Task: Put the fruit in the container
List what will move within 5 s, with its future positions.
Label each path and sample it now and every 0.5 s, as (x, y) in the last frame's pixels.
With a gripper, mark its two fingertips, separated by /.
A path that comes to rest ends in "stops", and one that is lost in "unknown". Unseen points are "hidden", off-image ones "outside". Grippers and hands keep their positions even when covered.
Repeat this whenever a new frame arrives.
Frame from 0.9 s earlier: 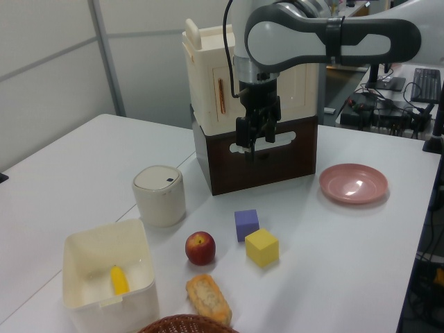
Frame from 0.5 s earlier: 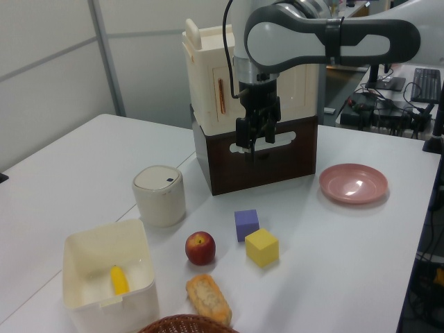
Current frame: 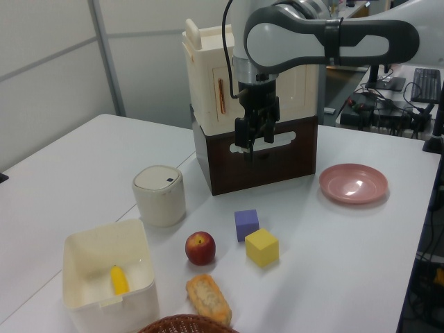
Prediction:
red apple: (201, 248) (201, 248) (201, 248) (201, 248) (201, 248) (201, 248) (201, 248) (199, 245) (189, 233) (159, 218) (140, 247)
gripper: (269, 143)/(250, 160) (268, 147)/(249, 164) (267, 147)/(248, 164) (261, 154)/(242, 172) (236, 174)/(219, 193) (220, 207)/(204, 227) (210, 231)/(194, 252) (208, 239)/(195, 259) (202, 218)/(188, 237) (170, 201)/(153, 221) (140, 217)/(123, 239)

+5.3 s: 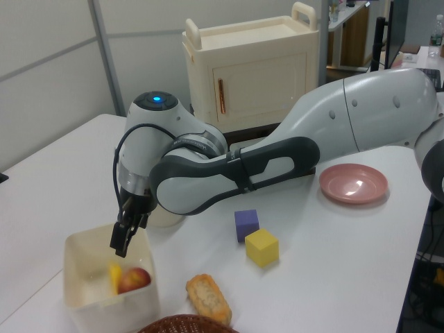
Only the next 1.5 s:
yellow banana: (116, 284) (94, 275) (93, 279) (93, 279)
gripper: (140, 227)/(121, 253) (146, 224)/(127, 250) (221, 168)/(202, 189) (264, 130)/(242, 149)

